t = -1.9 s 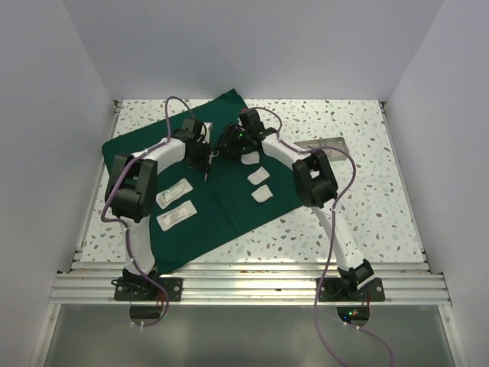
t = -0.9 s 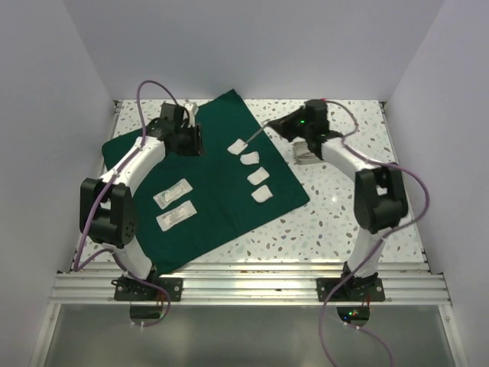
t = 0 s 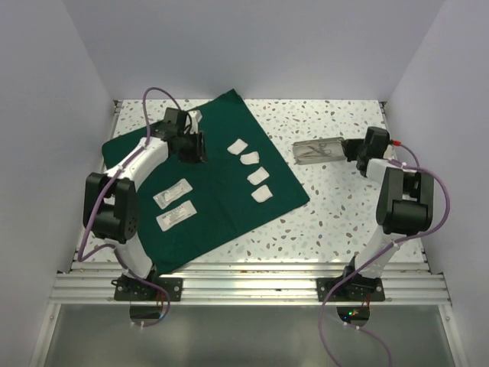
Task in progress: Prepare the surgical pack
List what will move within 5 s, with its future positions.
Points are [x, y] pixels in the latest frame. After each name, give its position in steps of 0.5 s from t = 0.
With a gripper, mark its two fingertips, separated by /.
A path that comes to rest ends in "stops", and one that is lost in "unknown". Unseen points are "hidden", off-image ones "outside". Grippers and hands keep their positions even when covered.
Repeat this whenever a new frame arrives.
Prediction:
left gripper: [198, 162]/[206, 161] [200, 157]/[207, 155] [201, 157]/[208, 155] [214, 164]/[221, 163] [244, 192]/[252, 192] [262, 205]/[270, 206] [265, 207]/[272, 209] [265, 209]/[272, 212] [266, 208]/[273, 210] [266, 201]/[273, 202] [265, 199]/[272, 200]
right gripper: [340, 142]/[342, 146] [336, 143]/[338, 147] [327, 141]/[329, 150] [333, 133]/[341, 150] [321, 176]/[335, 186] [314, 198]/[330, 205] [311, 198]/[327, 205] [309, 198]/[325, 206] stops

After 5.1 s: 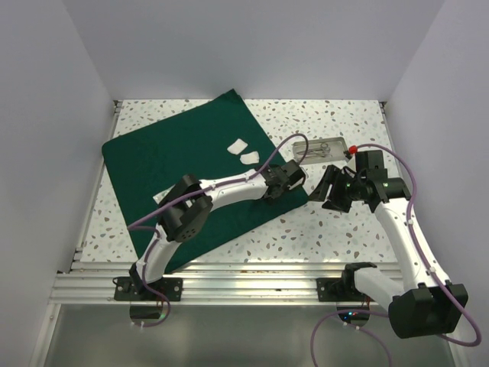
left gripper: [264, 199]/[272, 200] [262, 204]/[270, 206] [256, 206]/[265, 210] [251, 205]/[259, 210] [251, 206]/[259, 211] [250, 208]/[257, 213] [247, 214]/[254, 217] [255, 215]/[262, 219] [256, 214]/[263, 216] [254, 212]/[261, 214] [255, 207]/[260, 208]
right gripper: [307, 200]/[322, 207] [307, 200]/[322, 208] [306, 202]/[317, 208] [297, 198]/[305, 202] [284, 195]/[293, 203] [273, 201]/[282, 207] [278, 199]/[286, 204] [307, 187]/[313, 193] [313, 188]/[318, 195] stops

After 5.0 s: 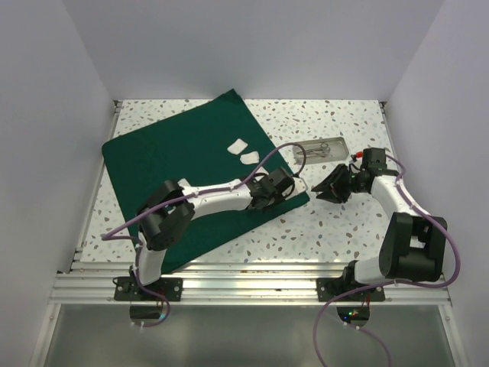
left gripper: [255, 206]/[260, 208] [255, 182]/[259, 183] [254, 174]/[259, 175] [252, 180]/[257, 182] [252, 184]/[258, 185] [253, 184]/[259, 185] [251, 186]/[258, 187] [252, 186]/[258, 188] [254, 185]/[260, 187] stops

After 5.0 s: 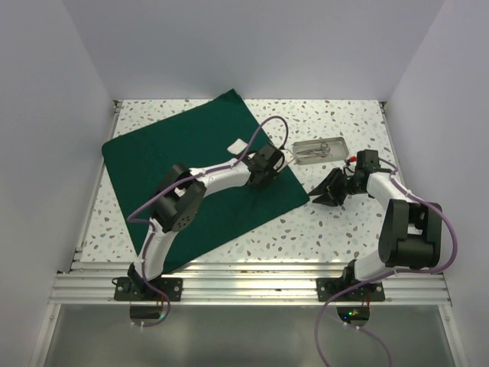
white gauze pad: hidden hidden hidden [252, 164] [260, 182] [264, 192] [265, 192] [265, 193] [266, 190] [279, 164] [307, 149]
white gauze pad: hidden hidden hidden [252, 164] [260, 182] [264, 192] [265, 192] [265, 193] [266, 190] [279, 164] [307, 149]
left gripper: [257, 187]/[262, 187] [257, 185]/[261, 186] [257, 184]/[261, 184] [252, 168]/[255, 168] [251, 189]/[255, 190] [252, 201]/[255, 203] [252, 201]/[256, 204] [253, 201]/[257, 204] [249, 198]/[254, 200] [215, 177]/[227, 165] [207, 185]/[218, 175]
right gripper: [307, 195]/[313, 202] [306, 195]/[312, 202] [306, 195]/[310, 203] [297, 183]/[306, 194] [281, 168]/[290, 186] [276, 162]/[285, 184] [276, 169]/[283, 185] [275, 176]/[281, 186] [275, 179]/[280, 184] [284, 158]/[287, 162] [311, 144]/[314, 147]

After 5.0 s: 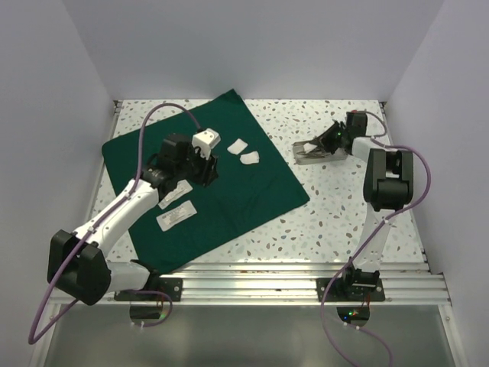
white gauze pad: [309, 148] [321, 148] [327, 150] [333, 151] [335, 151] [335, 151] hidden hidden hidden hidden hidden
white gauze pad: [309, 148] [321, 148] [327, 150] [333, 151] [335, 151] [335, 151] hidden hidden hidden hidden hidden
left gripper: [206, 186]/[217, 176] [205, 185]/[215, 179] [206, 184]/[216, 179] [205, 184]/[216, 179] [205, 182]/[214, 177] [213, 174]/[220, 169] [229, 164]/[238, 157] [230, 163]/[240, 156] [236, 167]/[246, 158] [238, 164]/[247, 158] [243, 159]/[247, 156]
right gripper: [314, 142]/[317, 146] [325, 141]/[328, 145] [329, 143]/[337, 151] [329, 141]/[345, 155] [326, 141]/[345, 154] [305, 157]/[326, 168] [289, 185]/[307, 192] [290, 181]/[307, 191] [295, 177]/[312, 187] stops

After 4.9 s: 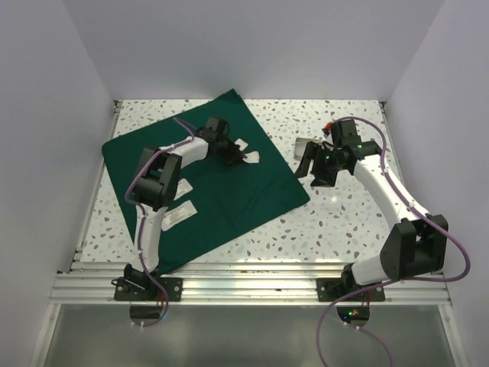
white gauze pad: [251, 158] [251, 153] [245, 140] [240, 134] [241, 131] [240, 134] [238, 140] [238, 142] stops
left gripper: [243, 160]/[247, 157] [245, 151]/[248, 148] [239, 140]/[242, 137] [234, 136]/[236, 133] [235, 135]/[237, 132] [235, 138]/[237, 134] [233, 142]/[235, 139] [233, 145]/[235, 141] [233, 148]/[234, 142] [232, 151]/[234, 144] [232, 154]/[233, 146]
right gripper: [295, 176]/[311, 185] [295, 176]/[311, 185] [293, 176]/[309, 185] [290, 178]/[306, 187] [288, 180]/[303, 187] [287, 181]/[303, 189] [288, 182]/[303, 189] stops

